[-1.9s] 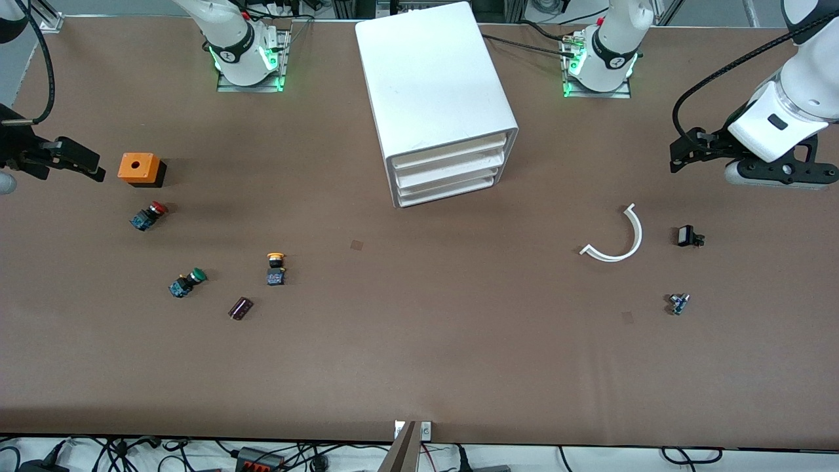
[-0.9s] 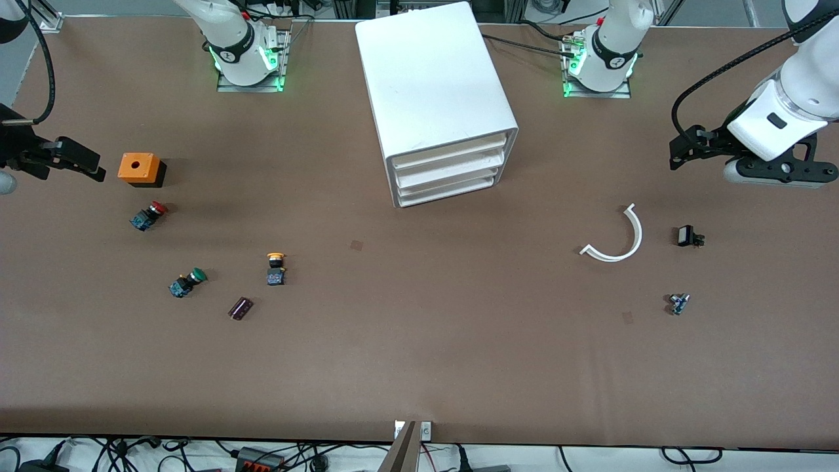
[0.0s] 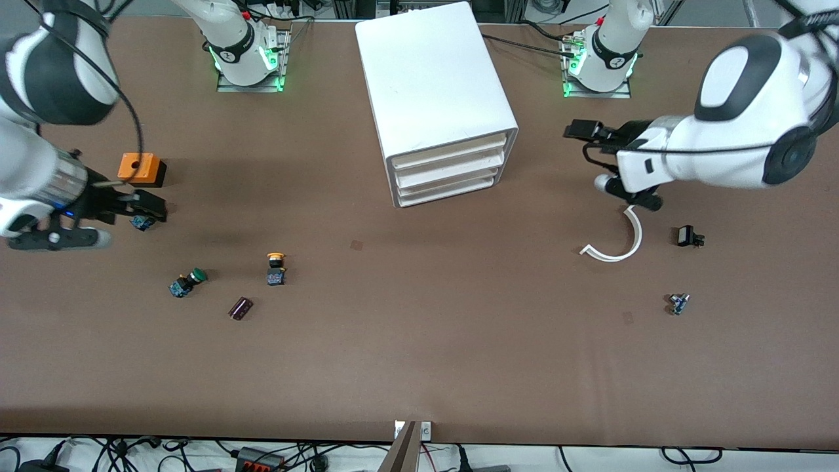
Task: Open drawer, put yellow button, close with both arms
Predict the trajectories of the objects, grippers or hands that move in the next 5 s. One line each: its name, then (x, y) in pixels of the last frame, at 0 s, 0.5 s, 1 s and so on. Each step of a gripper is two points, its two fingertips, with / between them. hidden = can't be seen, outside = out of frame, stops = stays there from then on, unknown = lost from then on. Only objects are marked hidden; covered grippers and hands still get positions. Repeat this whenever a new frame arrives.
yellow push button: (275, 269) (275, 269) (275, 269) (275, 269) (275, 269) (275, 269) (275, 269) (283, 267) (297, 261) (384, 206) (438, 196)
white drawer: (448, 149) (448, 149) (448, 149) (448, 149) (448, 149) (453, 163) (458, 178) stops
robot's left gripper: (567, 131)/(601, 147) (514, 162)/(531, 185) (484, 156)/(493, 179) (472, 143)/(476, 160) (470, 146)/(470, 150) (475, 166)/(476, 170) (487, 203)/(488, 208) (503, 210)/(507, 231) (527, 197)/(545, 217) (573, 197)/(610, 213) (621, 221)/(667, 235)
robot's right gripper: (113, 219)/(161, 217) (182, 253)/(226, 247) (219, 270)/(258, 265) (241, 269)/(277, 264) (253, 270)/(288, 264) (258, 269)/(288, 264) (265, 271)/(280, 269) (252, 279)/(269, 276) (288, 256)/(308, 250) (369, 202)/(390, 195) (428, 195)/(446, 188)

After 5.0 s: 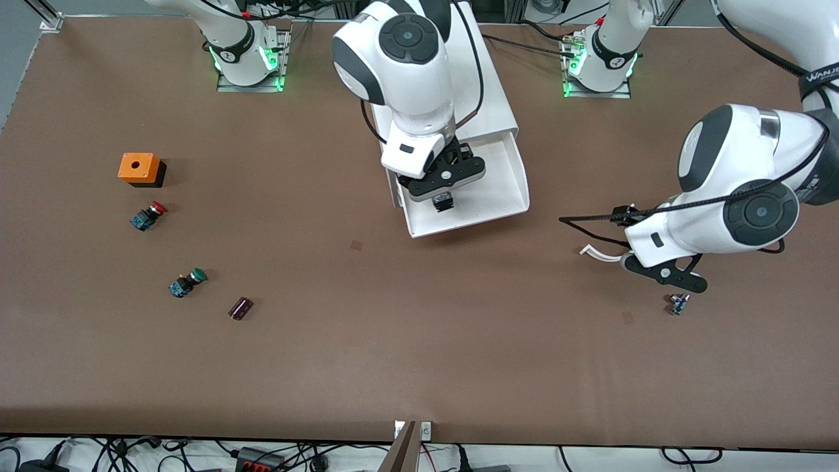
yellow push button: (442, 195) (455, 194) (459, 195) (457, 194) (456, 194) (456, 194) (453, 183) hidden hidden hidden hidden
white drawer: (460, 184) (460, 184) (460, 184) (460, 184) (460, 184) (460, 184) (457, 177) (453, 165) (450, 154) stops
robot's left gripper: (621, 222)/(666, 237) (617, 228)/(662, 241) (616, 228)/(661, 241) (577, 231)/(622, 233) (509, 254)/(551, 249) (468, 248)/(507, 242) (456, 226)/(495, 220) (443, 200)/(481, 195) (438, 180)/(476, 177) (434, 171)/(472, 169) (433, 171)/(471, 169)
robot's right gripper: (430, 195)/(448, 188) (448, 193)/(465, 186) (443, 195)/(470, 187) (411, 203)/(456, 194) (264, 262)/(313, 260) (154, 285)/(204, 287) (79, 262)/(129, 270) (18, 215)/(71, 223) (28, 199)/(80, 204) (38, 176)/(90, 180) (43, 174)/(94, 178)

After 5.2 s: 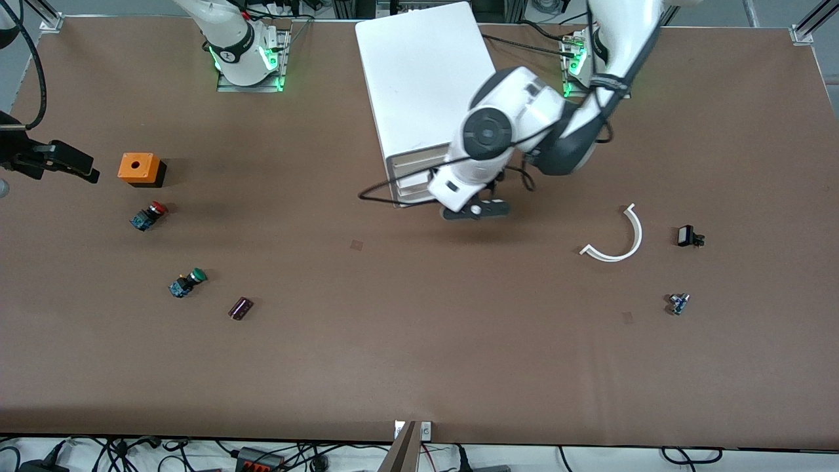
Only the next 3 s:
robot's left gripper: (441, 183)/(481, 180) (517, 217)/(562, 211) (616, 211)/(667, 214) (676, 199)/(728, 207) (681, 187)/(734, 193) (678, 175)/(731, 181) (678, 170)/(730, 176)

